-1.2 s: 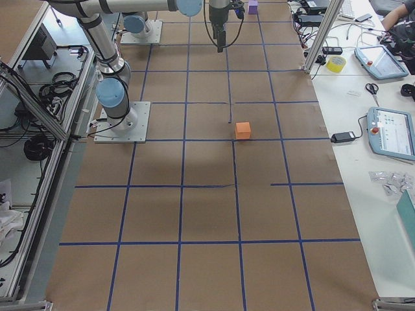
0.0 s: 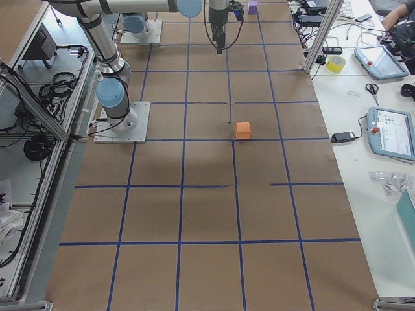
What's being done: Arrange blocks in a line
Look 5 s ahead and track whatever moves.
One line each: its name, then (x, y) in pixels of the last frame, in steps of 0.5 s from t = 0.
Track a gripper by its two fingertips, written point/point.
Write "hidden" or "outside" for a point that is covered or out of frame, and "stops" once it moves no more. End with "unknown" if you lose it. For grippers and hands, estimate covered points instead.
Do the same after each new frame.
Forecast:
robot's right gripper: (215, 43)/(219, 55) (215, 42)/(219, 54) (216, 43)/(220, 55) (216, 44)/(220, 56) (217, 46)/(221, 58) (221, 55)/(226, 68) (231, 82)/(236, 96) (242, 104)/(248, 118) (248, 120)/(253, 134) (246, 123)/(250, 137) (243, 126)/(246, 137)

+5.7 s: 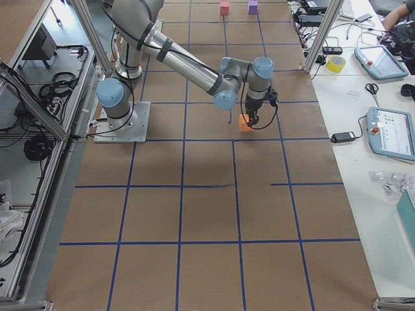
orange block: (246, 122) (244, 99) (243, 75) (241, 63) stops
robot's left gripper: outside outside outside outside outside outside outside outside outside (243, 10)/(244, 16) (248, 35)/(250, 42)
robot's right gripper: (247, 120)/(249, 128) (247, 88)/(248, 95) (245, 65)/(244, 71) (244, 59)/(244, 65) (242, 59)/(242, 65) (240, 60)/(241, 65) (241, 53)/(242, 63) (239, 43)/(240, 54) (234, 44)/(236, 56) (230, 46)/(233, 58) (227, 43)/(230, 55)

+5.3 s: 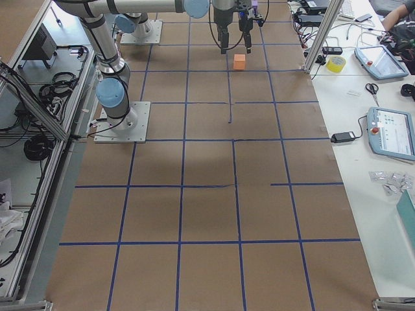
orange block: (239, 62) (241, 56) (243, 51) (244, 42) (244, 24) (244, 6) (242, 7) stops
robot's left gripper: (248, 46)/(250, 53) (243, 56)/(245, 63) (242, 58)/(243, 62) (248, 37)/(250, 41) (249, 12)/(250, 15) (247, 3)/(247, 6) outside/(243, 2) (242, 4)/(242, 6) (241, 6)/(242, 8) (242, 5)/(242, 9) outside

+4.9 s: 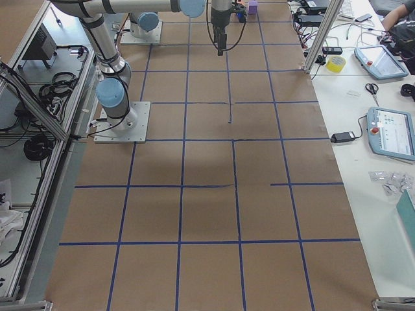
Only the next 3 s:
robot's left gripper: outside outside outside/(229, 4) outside outside stops

